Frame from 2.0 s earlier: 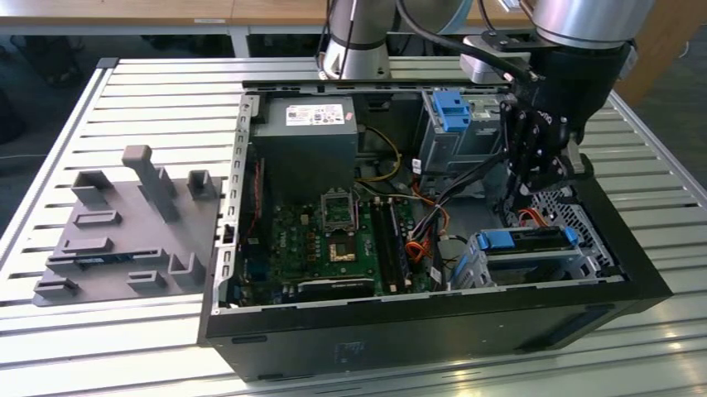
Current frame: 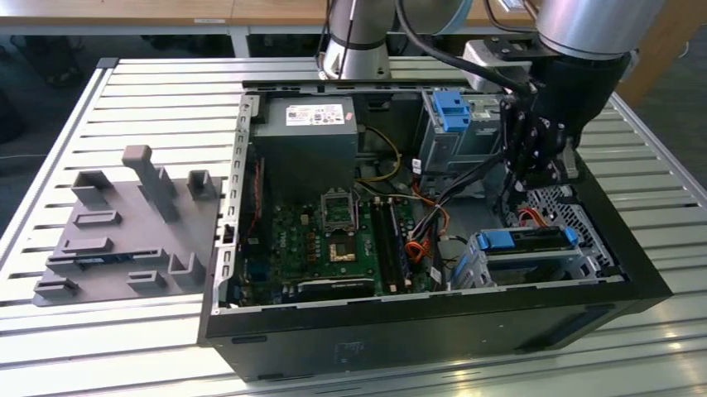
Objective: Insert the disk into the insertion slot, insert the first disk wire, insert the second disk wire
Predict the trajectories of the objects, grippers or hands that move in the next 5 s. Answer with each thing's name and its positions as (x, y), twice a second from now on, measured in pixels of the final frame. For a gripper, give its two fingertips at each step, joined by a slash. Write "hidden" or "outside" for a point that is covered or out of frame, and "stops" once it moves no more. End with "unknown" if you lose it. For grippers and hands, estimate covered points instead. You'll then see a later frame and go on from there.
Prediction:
gripper: (511, 196)/(512, 199) (513, 202)/(515, 205) (515, 210)/(517, 213) (515, 211)/(516, 214) (517, 216)/(519, 219) (519, 219)/(520, 223) (520, 222)/(522, 226) (523, 223)/(525, 227) stops

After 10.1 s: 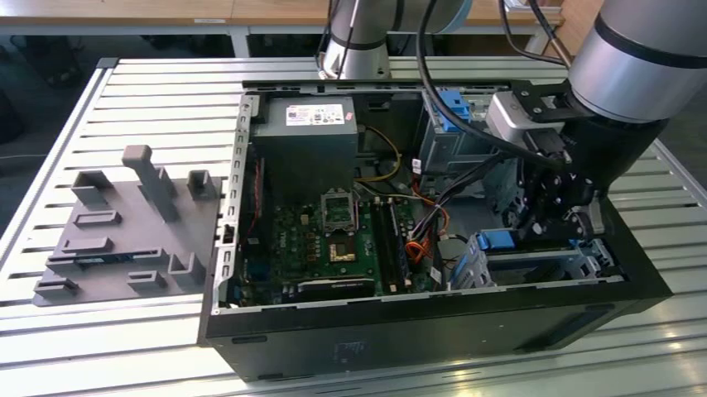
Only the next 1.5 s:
gripper: (525, 228)/(530, 237) (528, 224)/(532, 233) (530, 220)/(535, 229) (534, 222)/(534, 222)

